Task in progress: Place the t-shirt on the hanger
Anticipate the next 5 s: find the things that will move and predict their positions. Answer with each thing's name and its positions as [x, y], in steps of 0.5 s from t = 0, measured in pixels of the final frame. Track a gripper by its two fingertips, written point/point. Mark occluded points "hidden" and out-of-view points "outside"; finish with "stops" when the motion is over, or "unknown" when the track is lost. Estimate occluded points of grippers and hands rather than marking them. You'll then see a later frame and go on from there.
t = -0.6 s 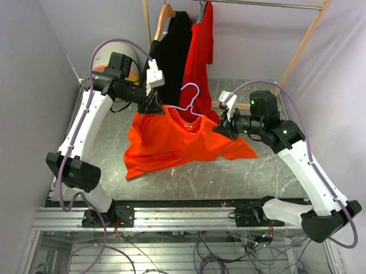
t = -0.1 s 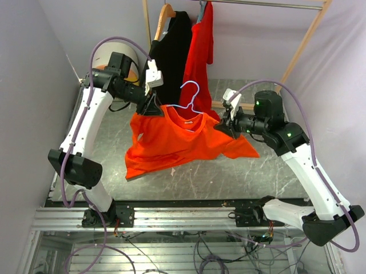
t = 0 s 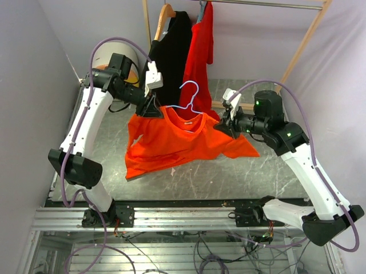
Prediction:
orange t-shirt: [180, 142] [179, 142] [179, 143] [178, 143] [179, 143] [183, 143] [189, 142] [195, 142] [211, 141] [220, 140] [237, 133]
light blue hanger: [187, 110] [187, 110] [188, 111] [188, 112] [188, 113] [193, 112] [200, 112] [207, 111] [229, 108] [240, 101] [266, 89]
robot's left gripper: [164, 112]/[164, 116] [163, 118]/[163, 118] [162, 118]/[162, 118] [163, 119]/[163, 119] [163, 120]/[163, 120] [163, 120]/[163, 120] [164, 110]/[163, 125] [155, 87]/[157, 102] [147, 71]/[147, 82] [126, 29]/[138, 39] [122, 44]/[137, 49]
robot's right gripper: [214, 126]/[215, 125] [214, 128]/[220, 120] [217, 124]/[228, 113] [210, 113]/[217, 99] [215, 124]/[218, 111] [210, 130]/[212, 124] [216, 127]/[216, 127] [229, 134]/[229, 134] [250, 138]/[250, 137] [251, 135]/[252, 134] [278, 121]/[280, 121]

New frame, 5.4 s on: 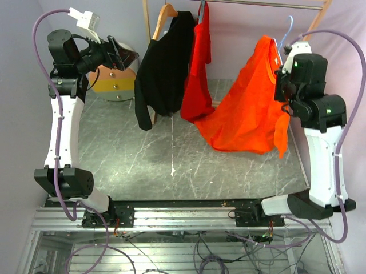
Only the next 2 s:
orange t-shirt: [252, 107] [241, 98] [243, 89] [246, 81] [248, 74]
light blue hanger: [279, 54] [257, 44] [262, 37] [267, 29] [271, 24]
robot's left gripper: [122, 48]/[137, 53] [123, 50]/[138, 56] [124, 52]/[138, 58] [125, 55]/[139, 62] [125, 58]/[140, 65]
robot's right gripper: [280, 87]/[281, 87] [260, 73]/[261, 73] [264, 57]/[266, 57] [274, 51]/[275, 51] [268, 57]/[269, 57]

